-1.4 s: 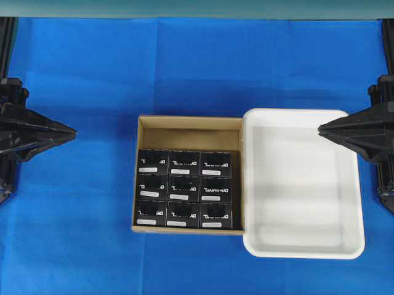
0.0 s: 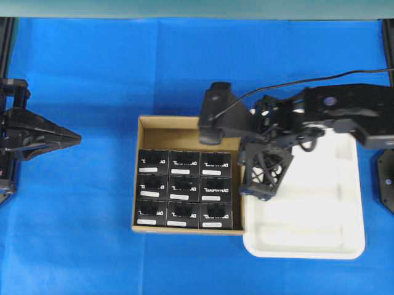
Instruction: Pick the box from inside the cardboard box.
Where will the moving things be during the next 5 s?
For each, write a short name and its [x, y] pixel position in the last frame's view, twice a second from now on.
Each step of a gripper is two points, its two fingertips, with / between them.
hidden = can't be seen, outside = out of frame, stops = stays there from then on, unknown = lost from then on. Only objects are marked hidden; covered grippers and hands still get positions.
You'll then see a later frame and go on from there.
small black box with white label: [216, 165] [216, 165] [216, 165] [216, 165] [217, 163] [217, 152] stops
robot's left gripper: [68, 130]/[68, 130] [68, 128]/[68, 128] [66, 122]/[66, 122] [65, 122]/[65, 122] [68, 122]/[68, 123] [70, 124]/[70, 124] [70, 124]/[70, 124] [70, 123]/[70, 123] [70, 123]/[70, 123] [75, 124]/[75, 124] [75, 123]/[75, 123]
robot's right gripper: [238, 165]/[238, 165] [228, 164]/[228, 162] [218, 179]/[219, 139] [214, 179]/[214, 140] [212, 182]/[211, 144] [213, 171]/[214, 134] [215, 171]/[215, 134] [214, 174]/[211, 135] [216, 173]/[210, 135] [213, 177]/[206, 141] [213, 176]/[207, 139]

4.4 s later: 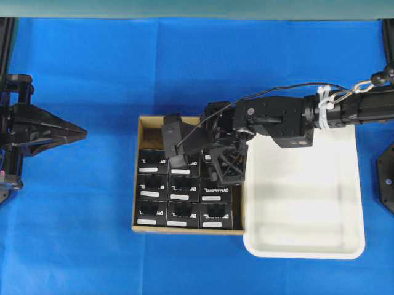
small black box with white label: [218, 149] [218, 150] [218, 150] [217, 147] [219, 130] [242, 101] [271, 110] [278, 122] [273, 131] [270, 137] [269, 139]
robot's right gripper: [213, 177]/[206, 140] [214, 177]/[207, 140] [214, 174]/[208, 138] [212, 166]/[209, 142] [210, 159]/[209, 134] [232, 116]/[233, 87] [268, 126]/[268, 98] [273, 139]/[273, 114] [269, 147]/[269, 123] [265, 153]/[264, 130] [264, 153]/[263, 130]

